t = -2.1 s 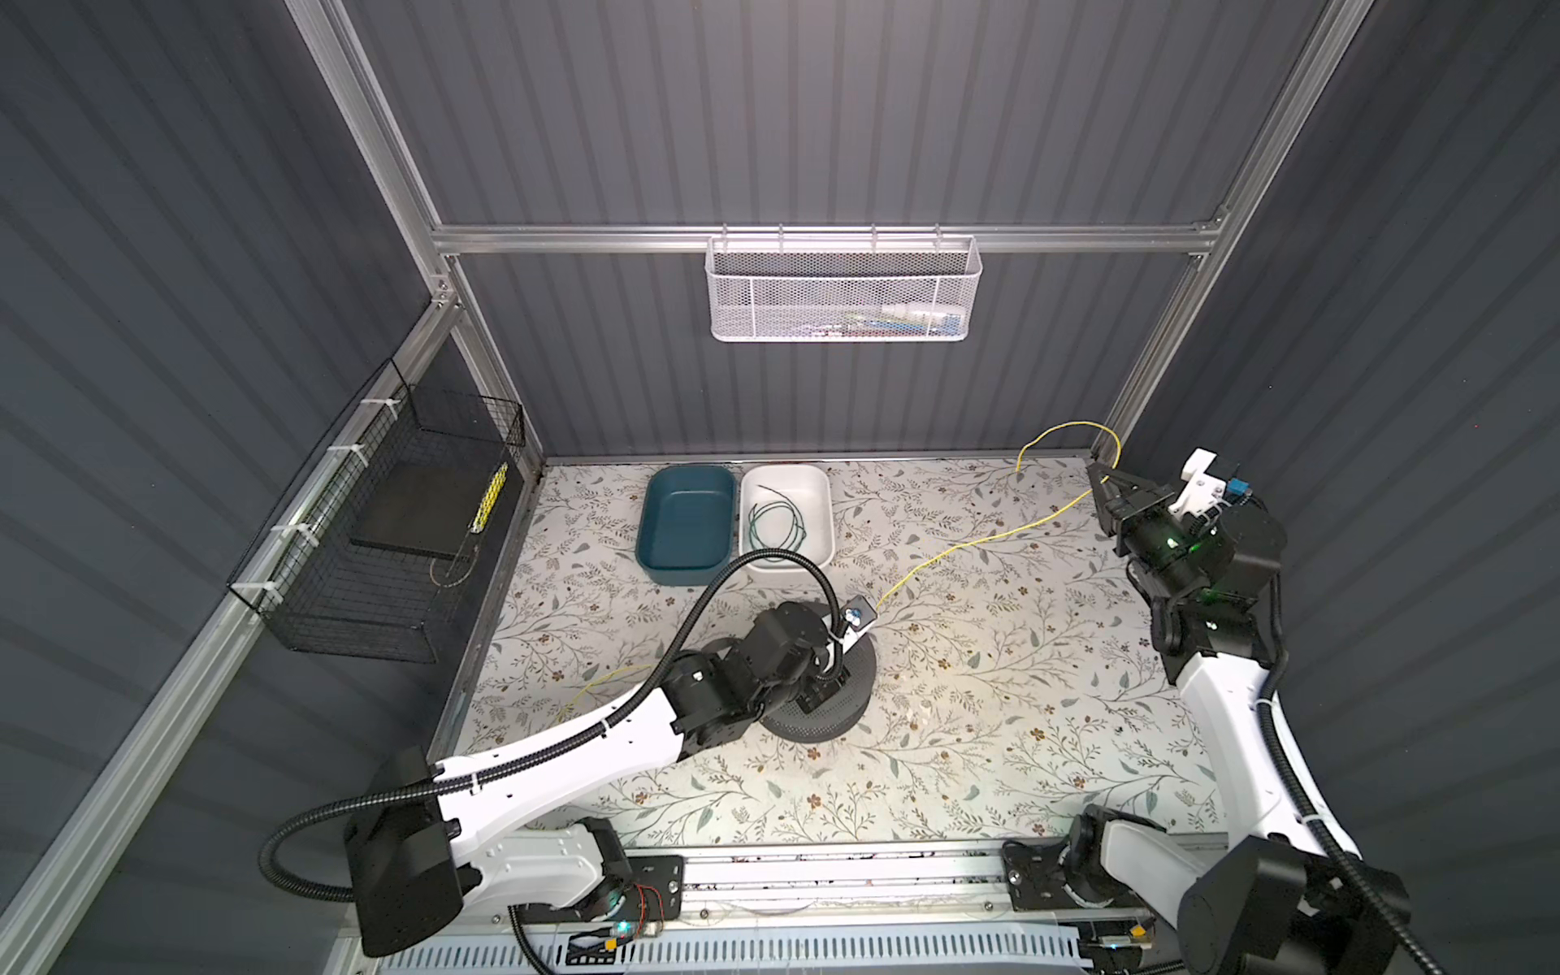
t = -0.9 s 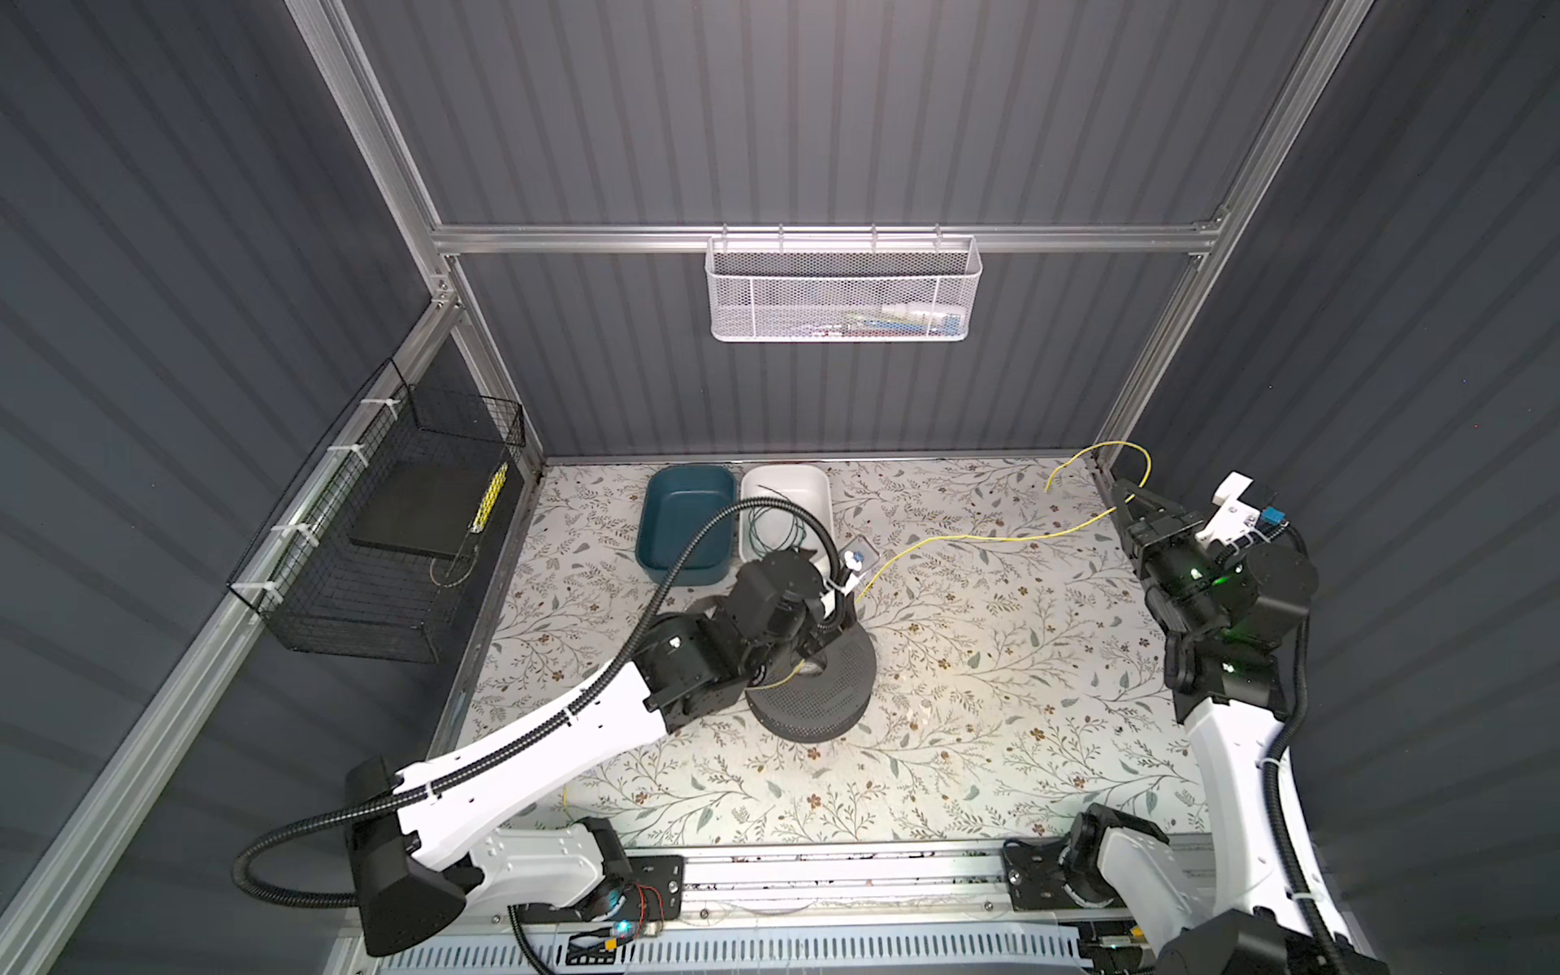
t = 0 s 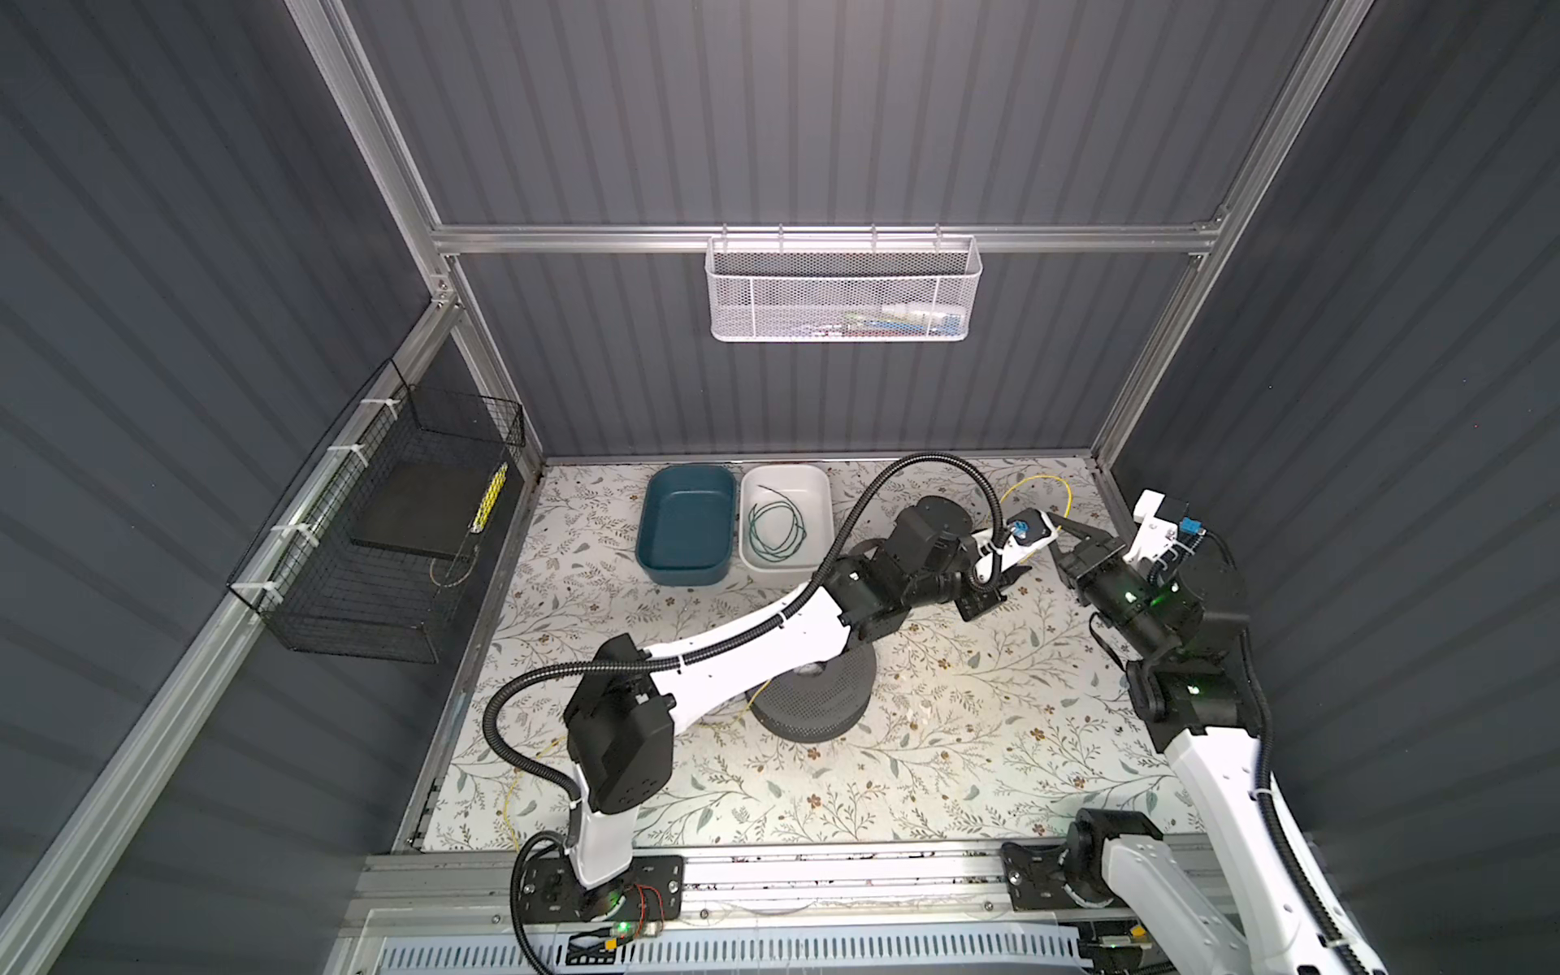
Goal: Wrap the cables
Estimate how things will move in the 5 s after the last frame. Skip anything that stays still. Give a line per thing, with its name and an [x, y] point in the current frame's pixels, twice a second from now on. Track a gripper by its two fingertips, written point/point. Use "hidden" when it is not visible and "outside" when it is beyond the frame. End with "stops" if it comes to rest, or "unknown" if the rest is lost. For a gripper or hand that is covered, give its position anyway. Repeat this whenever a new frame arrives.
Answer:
yellow cable: [785, 663] [780, 663] [780, 663] [763, 670] [740, 678] [735, 681] [724, 685] [696, 690] [692, 676] [692, 673] [680, 676]
robot's left gripper: [1017, 549]/[1027, 568] [1028, 548]/[1038, 567] [1027, 558]/[1028, 560] [1016, 591]/[1017, 593] [986, 605]/[986, 607] [978, 610]/[979, 612] [977, 611]/[977, 614] [949, 624]/[950, 626] [944, 570]/[945, 572] stops
robot's right gripper: [1041, 518]/[1041, 518] [1028, 525]/[1028, 525] [1026, 526]/[1026, 526] [1039, 511]/[1048, 527] [1029, 523]/[1030, 541] [1010, 528]/[1004, 546] [999, 532]/[997, 536] [1013, 513]/[1006, 527] [969, 560]/[973, 567] [937, 548]/[942, 553] [939, 547]/[939, 547]

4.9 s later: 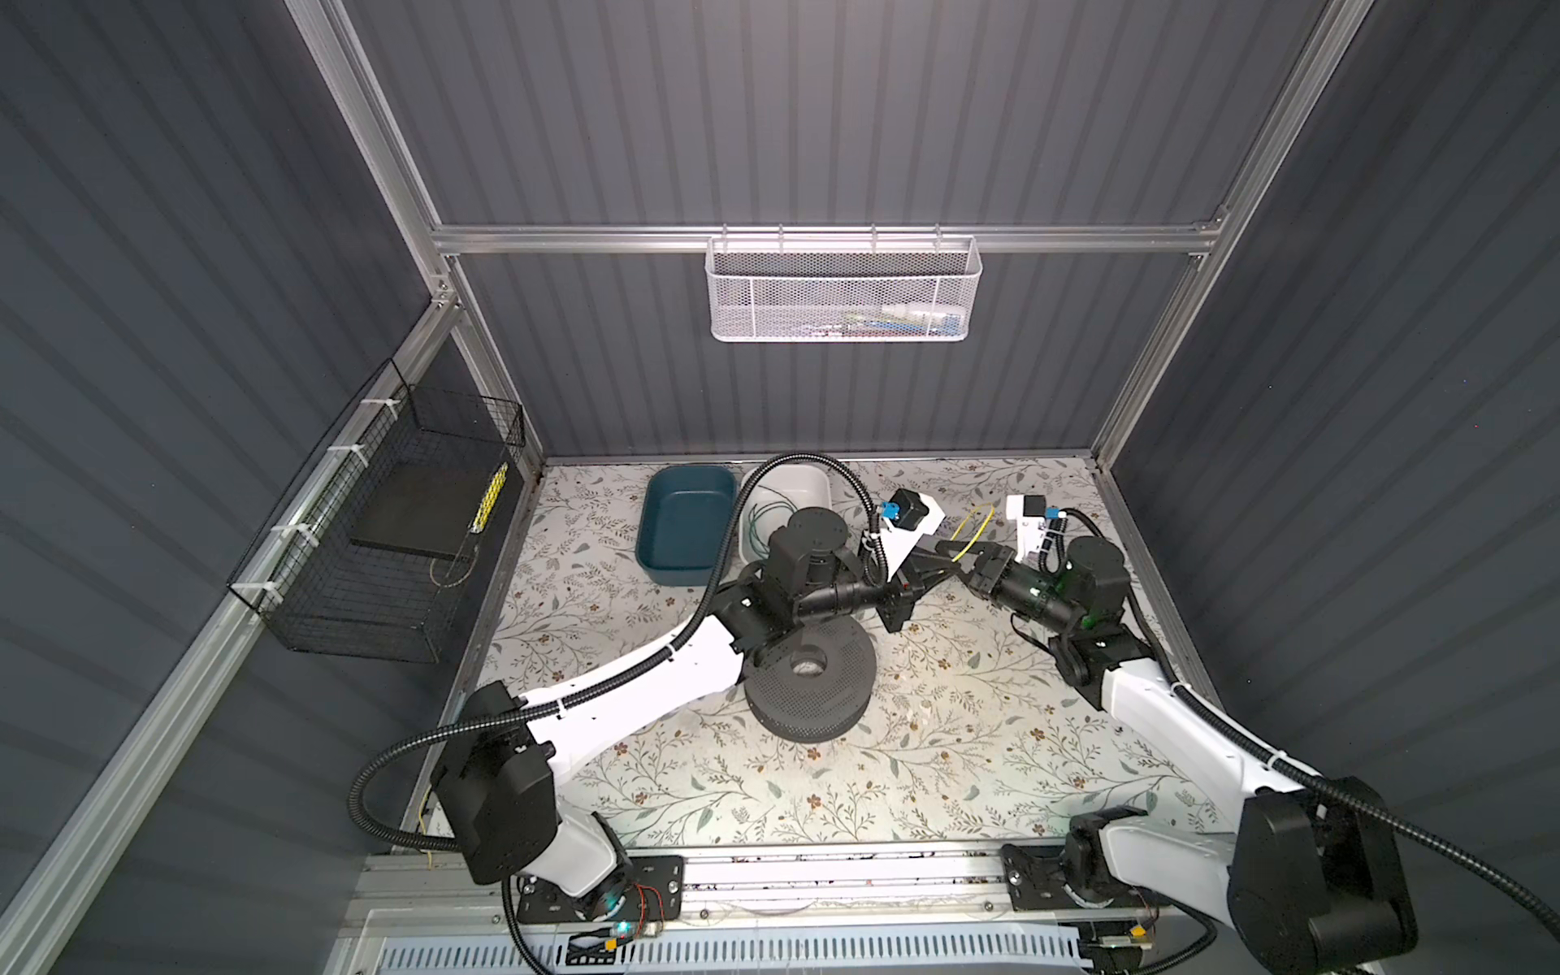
yellow cable: [692, 673] [629, 687] [612, 699] [586, 718] [609, 712] [606, 717] [670, 736] [658, 769] [654, 751] [668, 722] [638, 700]
robot's left gripper: [957, 564]/[958, 565] [888, 569]/[890, 571] [841, 578]/[842, 580] [877, 557]/[878, 559] [886, 565]/[887, 567] [886, 576]/[887, 578] [856, 567]/[887, 606] [931, 541]/[950, 564] [951, 559]/[955, 564] [950, 571]/[951, 572] [940, 587]/[941, 588]
robot's right gripper: [938, 546]/[938, 546] [973, 559]/[973, 559] [977, 564]/[994, 566] [978, 554]/[1001, 565] [975, 518]/[963, 551] [959, 507]/[959, 507] [957, 491]/[957, 491] [953, 515]/[953, 515] [952, 520]/[952, 520] [945, 527]/[945, 527] [933, 530]/[946, 540]

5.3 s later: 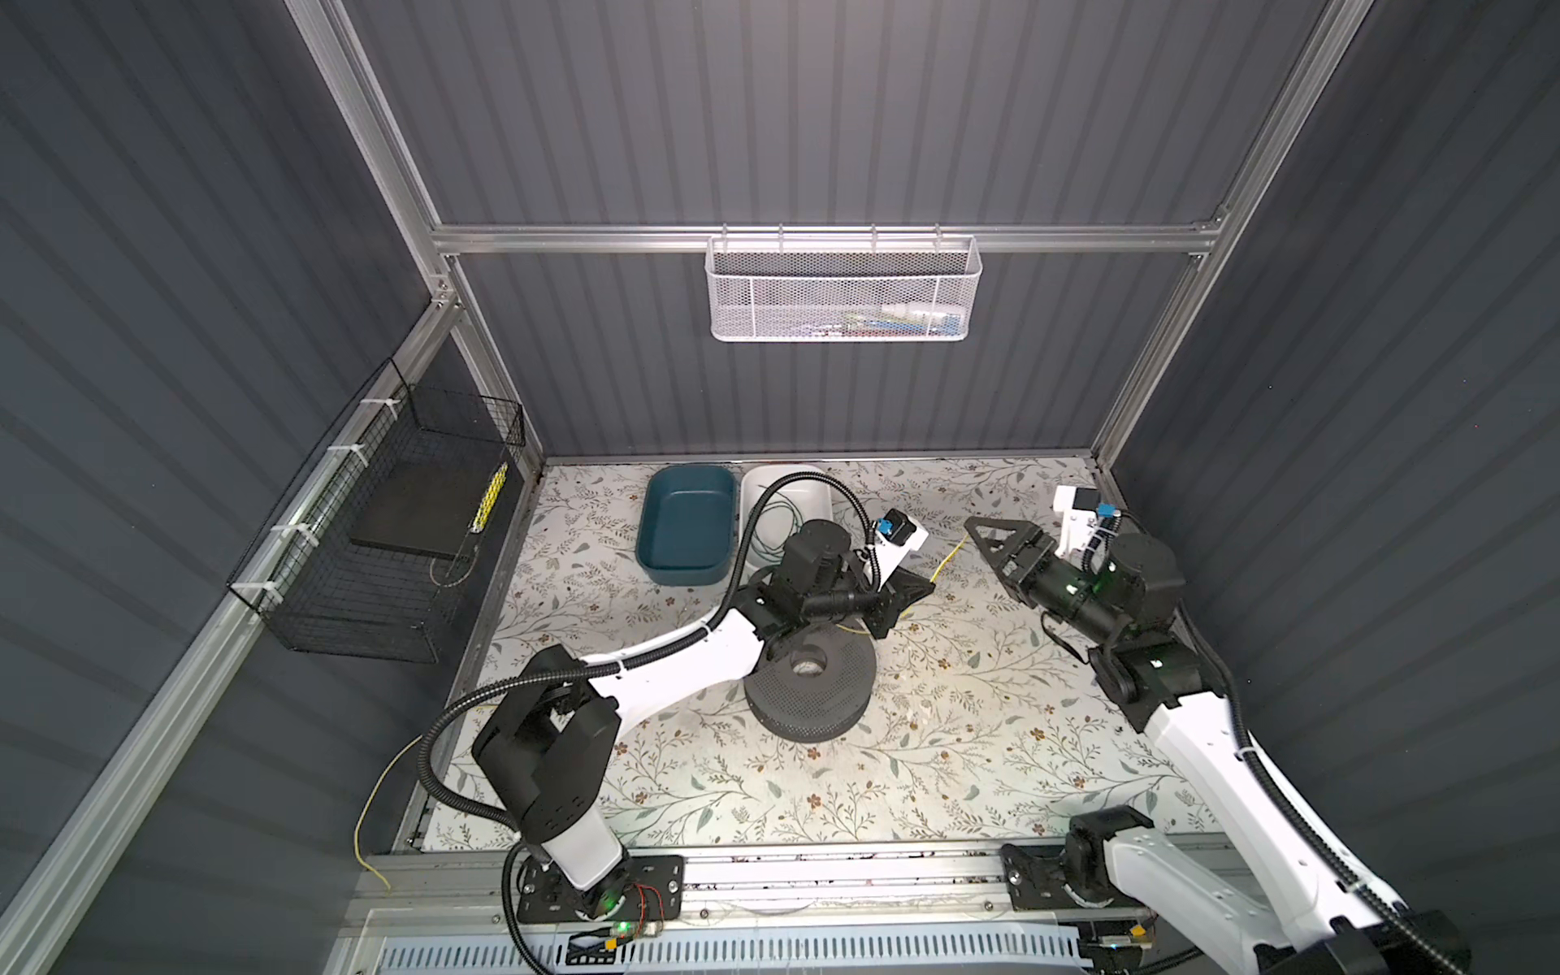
yellow cable: [622, 687] [632, 686] [636, 684] [639, 682] [639, 682] [639, 682] [643, 682] [640, 683] [640, 681] [650, 675] [655, 675]
robot's right gripper: [966, 523]/[979, 540] [997, 524]/[988, 552] [970, 501]/[949, 532] [959, 497]/[956, 501] [971, 491]/[971, 491] [983, 490]/[983, 490] [993, 500]/[993, 500] [1000, 510]/[1000, 510] [1013, 524]/[1044, 526] [958, 568]/[974, 576] [962, 567]/[973, 573]

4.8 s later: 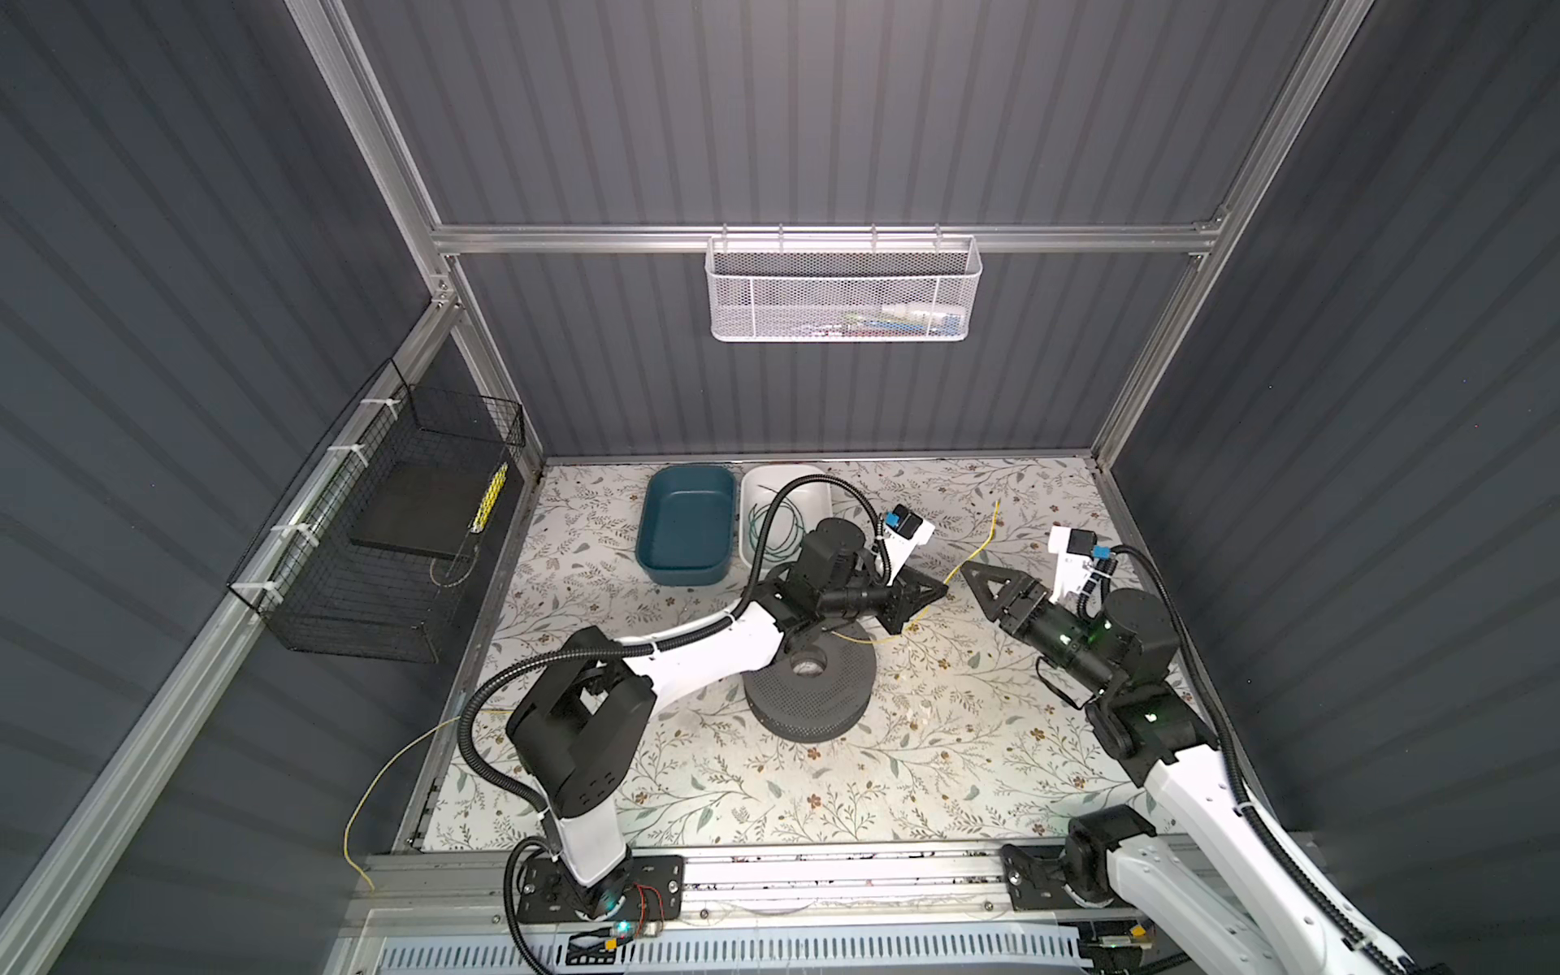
yellow cable: [653, 675] [658, 675] [678, 668] [721, 653] [743, 609] [745, 598] [750, 538] [790, 499] [851, 518] [886, 543] [896, 547]
robot's left gripper: [946, 589]/[947, 590] [950, 596]/[951, 597] [953, 601]/[954, 601] [847, 555]/[893, 580] [649, 674]/[705, 675] [673, 670]/[691, 670] [711, 615]/[713, 615] [783, 559]/[784, 559] [863, 552]/[864, 552] [893, 575]/[895, 576] [883, 583]/[895, 590]
robot's right gripper: [963, 567]/[976, 573] [952, 565]/[960, 572] [950, 558]/[950, 558] [996, 510]/[996, 511] [988, 504]/[988, 504] [991, 501]/[991, 501] [1022, 485]/[1024, 487] [1069, 513]/[1074, 553] [967, 528]/[976, 541] [922, 484]/[928, 496] [927, 484]/[927, 484]

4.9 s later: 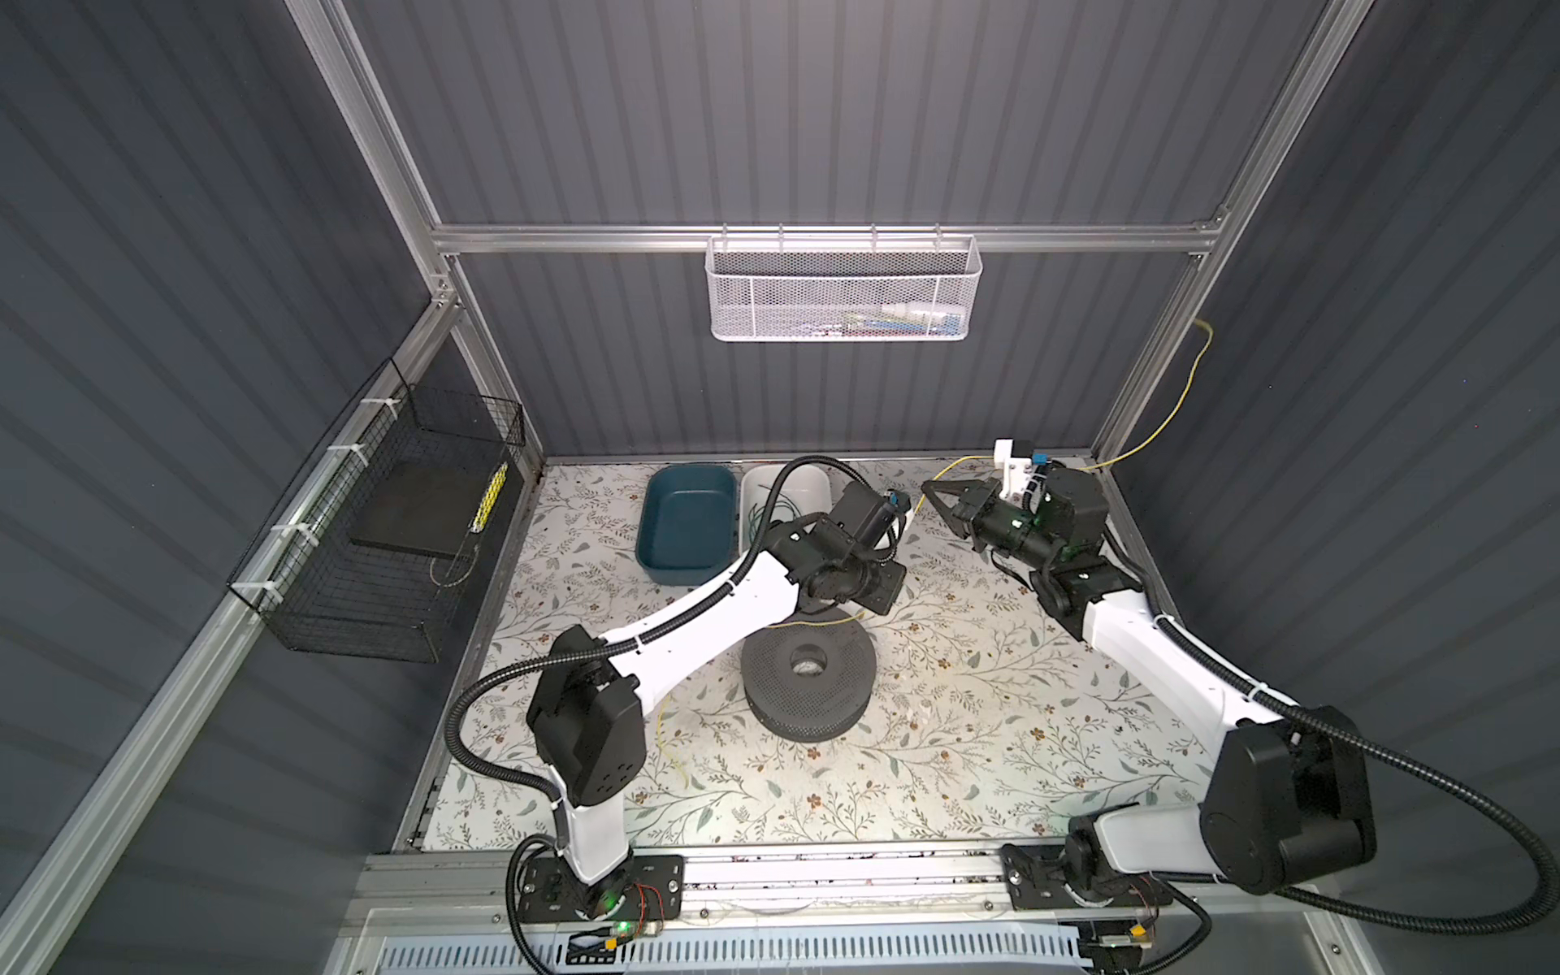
yellow cable: [897, 541] [892, 573] [892, 575] [888, 572] [854, 558] [856, 546] [877, 529] stops
robot's left gripper: [888, 583]/[893, 586] [756, 579]/[806, 591] [660, 731]/[697, 716] [702, 692]/[704, 692] [771, 603]/[772, 603] [833, 604]/[833, 605] [808, 601]/[840, 617] [809, 631]/[828, 642] [817, 635]/[818, 636] [829, 630]/[830, 631] [832, 640]/[834, 641]
robot's right gripper: [924, 486]/[924, 486] [944, 482]/[944, 482] [941, 491]/[941, 491] [957, 492]/[961, 501] [952, 549]/[960, 572] [835, 545]/[843, 565] [833, 549]/[833, 549] [833, 549]/[833, 550] [833, 546]/[837, 561] [822, 587]/[830, 594] [820, 582]/[820, 582]

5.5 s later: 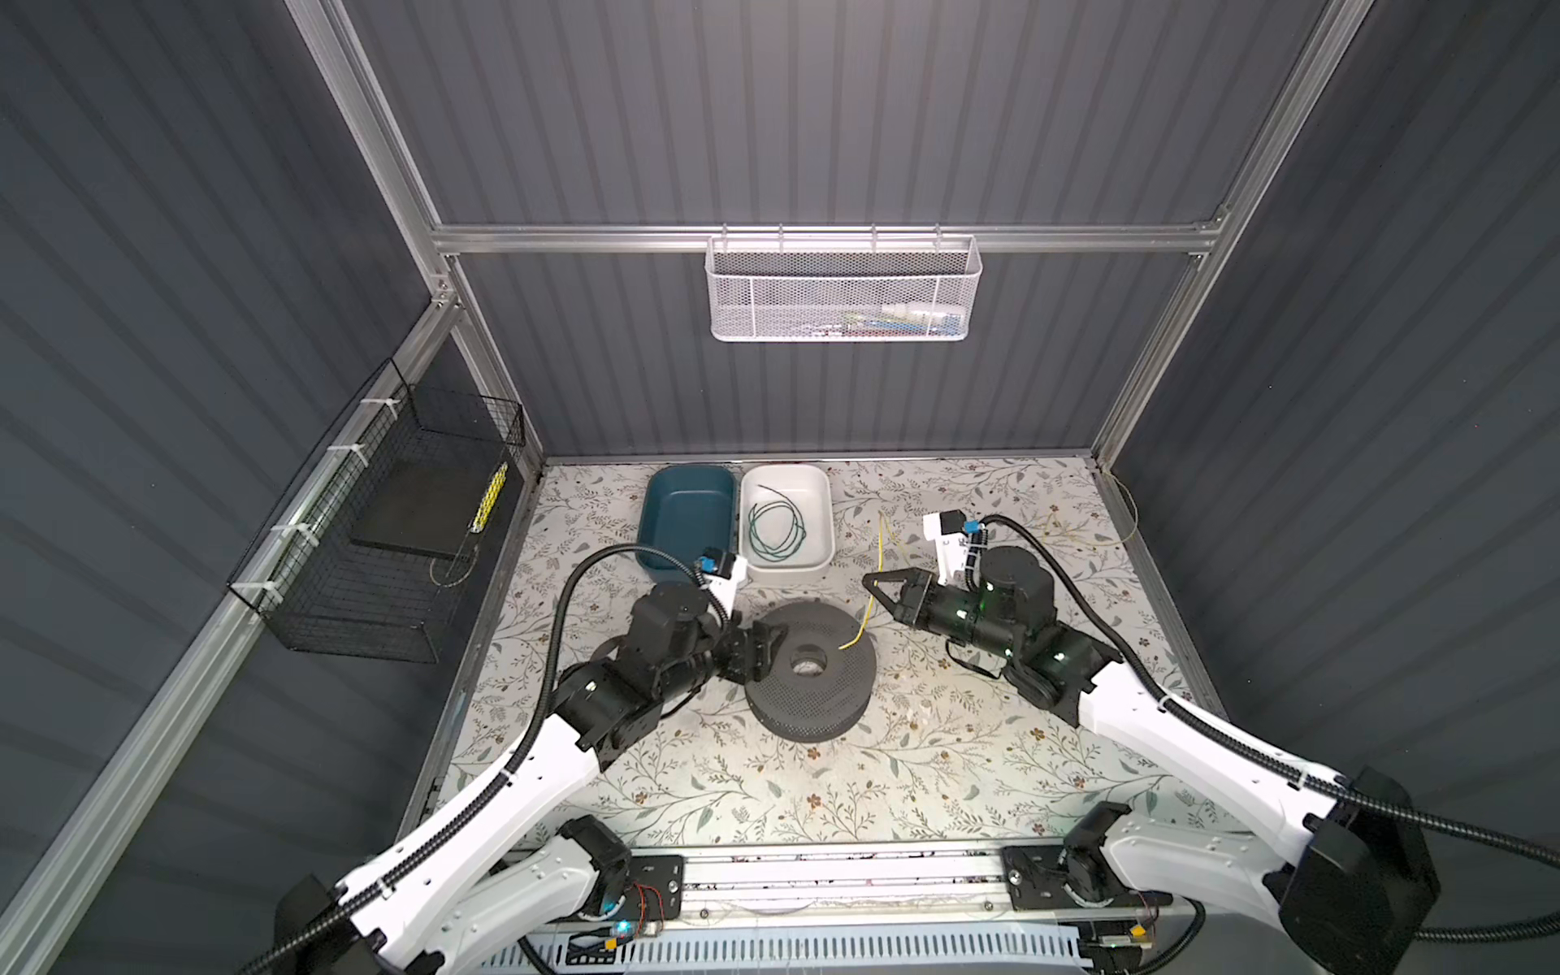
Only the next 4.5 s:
yellow cable: [882, 519] [897, 521] [902, 527] [906, 528] [911, 524] [914, 524] [909, 524] [860, 497] [822, 497] [805, 504]
dark grey spool: [809, 670] [809, 670] [786, 641] [775, 623] [789, 630] stops
robot's left gripper: [743, 617]/[786, 629] [739, 677]/[768, 667] [771, 658]/[771, 658] [745, 604]/[747, 604] [819, 625]/[821, 625] [813, 624]/[825, 625] [799, 596]/[849, 606] [738, 596]/[787, 604] [747, 589]/[793, 600] [763, 600]/[802, 611]
robot's right gripper: [865, 578]/[865, 578] [890, 585]/[890, 586] [889, 587]/[889, 587] [896, 580]/[896, 580] [902, 577]/[902, 577] [903, 577]/[904, 577] [900, 578]/[900, 578] [854, 551]/[855, 551] [816, 544]/[816, 544] [787, 564]/[787, 564]

